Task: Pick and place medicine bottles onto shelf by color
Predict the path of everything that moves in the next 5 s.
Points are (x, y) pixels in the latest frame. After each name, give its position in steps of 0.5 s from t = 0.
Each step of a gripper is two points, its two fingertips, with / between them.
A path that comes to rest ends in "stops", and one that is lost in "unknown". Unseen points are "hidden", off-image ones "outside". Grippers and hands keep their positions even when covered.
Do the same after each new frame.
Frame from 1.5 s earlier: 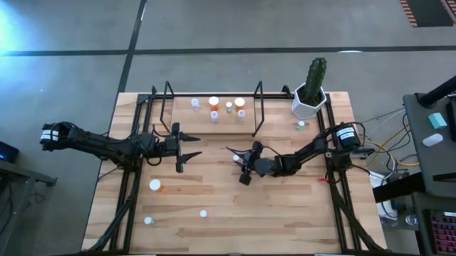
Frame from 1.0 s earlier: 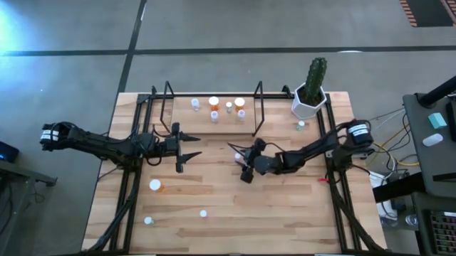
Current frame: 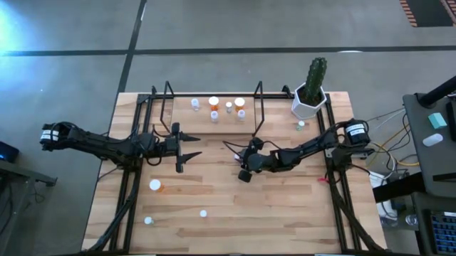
small pink bottle: (237, 158) hidden hidden hidden hidden (227, 114) stops
robot's left gripper: (201, 140)/(202, 151) (201, 140)/(202, 151) (201, 140)/(202, 151) (201, 140)/(202, 151) (201, 140)/(202, 151) (201, 144)/(201, 156) (194, 176)/(193, 177) (165, 175)/(166, 179) (160, 177)/(162, 189) (156, 178)/(158, 191) (159, 192)/(158, 205)
robot's right gripper: (235, 157)/(237, 153) (225, 144)/(228, 140) (224, 115)/(227, 112) (226, 111)/(229, 108) (225, 112)/(230, 107) (225, 113)/(231, 105) (235, 138)/(235, 138) (245, 150)/(246, 150) stops

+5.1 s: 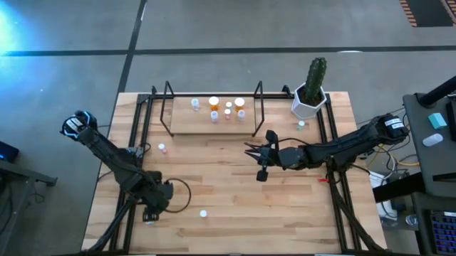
robot's left gripper: (160, 197)/(159, 209) (152, 218)/(152, 229) (148, 213)/(147, 224) (150, 214)/(149, 225) (149, 217)/(148, 223) (167, 195)/(166, 200) (190, 141)/(190, 145) (199, 118)/(199, 121) (195, 111)/(196, 114) (195, 112)/(196, 117) (195, 107)/(196, 115)

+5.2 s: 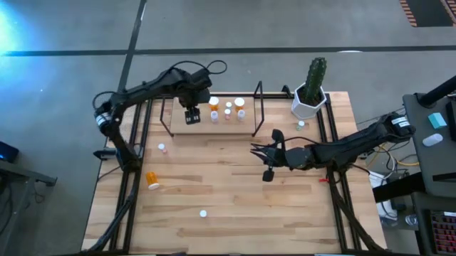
robot's left gripper: (194, 105)/(195, 114) (191, 149)/(189, 155) (167, 186)/(166, 191) (175, 188)/(170, 200) (201, 202)/(197, 215) (206, 207)/(202, 220) (207, 208)/(203, 219) (206, 211)/(204, 216) (199, 185)/(197, 190) (191, 124)/(193, 128) (187, 116)/(189, 119)
robot's right gripper: (250, 151)/(250, 150) (260, 162)/(260, 162) stops

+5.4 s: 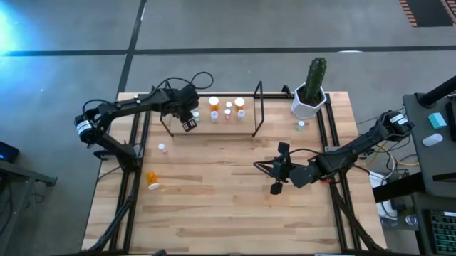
robot's left gripper: (187, 112)/(189, 115) (185, 111)/(187, 115) (184, 110)/(187, 115) (184, 107)/(186, 112) (195, 132)/(195, 139) (192, 142)/(192, 142) stops
robot's right gripper: (258, 164)/(258, 163) (258, 164)/(258, 163) (258, 164)/(258, 163) (265, 163)/(265, 163) (282, 154)/(282, 153) (294, 136)/(297, 135) (296, 128)/(306, 126) (297, 125)/(307, 124) (296, 124)/(306, 123) (294, 123)/(303, 122) (297, 123)/(301, 122)

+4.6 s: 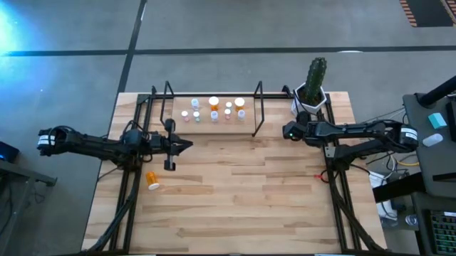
small green bottle: hidden hidden hidden (247, 173) hidden hidden hidden hidden (209, 154) (208, 156) hidden
robot's left gripper: (193, 143)/(193, 143) (193, 143)/(193, 143) (193, 143)/(193, 143) (192, 143)/(192, 143) (188, 142)/(188, 143) (188, 142)/(188, 142) (188, 143)/(188, 143) (196, 145)/(196, 145) (209, 151)/(208, 151) (209, 150)/(208, 159) (210, 148)/(209, 158)
robot's right gripper: (295, 123)/(303, 122) (296, 123)/(300, 122) (286, 141)/(290, 138) (245, 174)/(247, 169) (211, 161)/(212, 156) (207, 155)/(208, 150) (207, 156)/(209, 147) (222, 156)/(223, 146) (247, 165)/(247, 165) (252, 163)/(252, 163) (252, 163)/(252, 163)

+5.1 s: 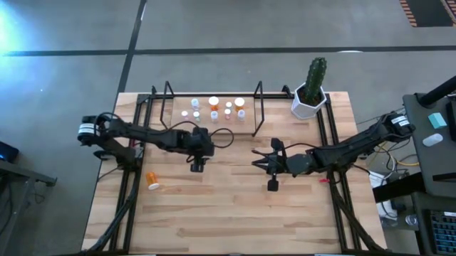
robot's left gripper: (210, 148)/(209, 158) (211, 151)/(210, 155) (203, 124)/(203, 129) (184, 91)/(187, 94) (184, 93)/(187, 95) (184, 95)/(187, 98) (183, 98)/(186, 100) (184, 98)/(187, 101) (182, 96)/(188, 101) (178, 97)/(183, 104) (183, 152)/(182, 158)

